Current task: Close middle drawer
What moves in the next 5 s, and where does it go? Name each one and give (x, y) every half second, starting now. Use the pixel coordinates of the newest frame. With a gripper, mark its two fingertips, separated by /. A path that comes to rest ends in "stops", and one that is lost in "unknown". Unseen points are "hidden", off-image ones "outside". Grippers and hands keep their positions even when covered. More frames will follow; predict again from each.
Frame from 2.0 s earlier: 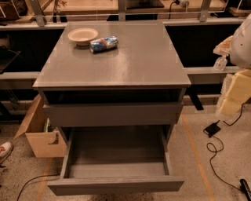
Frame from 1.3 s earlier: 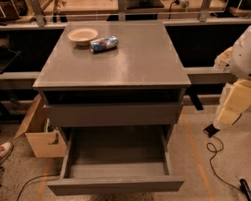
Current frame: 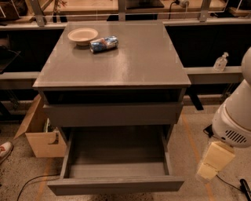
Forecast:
grey middle drawer: (116, 160) (116, 160) (116, 160) (116, 160) (116, 160) (116, 160) (116, 160) (116, 160) (116, 160) (116, 158) (116, 153)
robot gripper: (202, 180)/(208, 144) (182, 187)/(192, 154) (162, 195)/(176, 165) (153, 199)/(166, 171) (148, 199)/(162, 174) (156, 194)/(162, 180) (159, 192)/(162, 182) (155, 197)/(158, 189) (151, 199)/(153, 194) (144, 194)/(147, 188) (138, 183)/(141, 179)

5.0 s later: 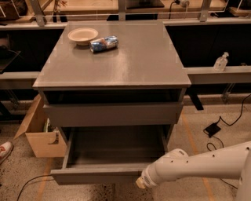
grey middle drawer: (116, 153) (116, 147) (116, 145) (116, 143) (116, 140) (116, 134) (116, 129) stops
robot gripper: (138, 183)/(141, 179) (133, 175)/(136, 170) (129, 170)/(132, 166) (126, 167)/(129, 163) (122, 163)/(125, 159) (122, 153)/(125, 149) (123, 142)/(126, 138) stops

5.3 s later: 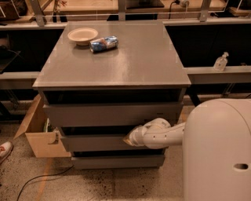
robot gripper: (124, 140)/(126, 137) (124, 140)/(126, 137) (124, 140)/(126, 137) (124, 140)/(127, 137) (125, 141)/(127, 137) (125, 141)/(127, 137) (125, 141)/(127, 137) (124, 143)/(128, 137) (123, 144)/(128, 137) (120, 153)/(130, 136) (120, 156)/(131, 136)

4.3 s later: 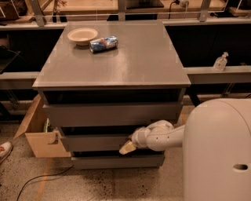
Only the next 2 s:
robot gripper: (120, 152)/(130, 137) (120, 155)/(130, 136) (121, 152)/(130, 136) (127, 146)/(134, 137) (141, 143)/(145, 139)

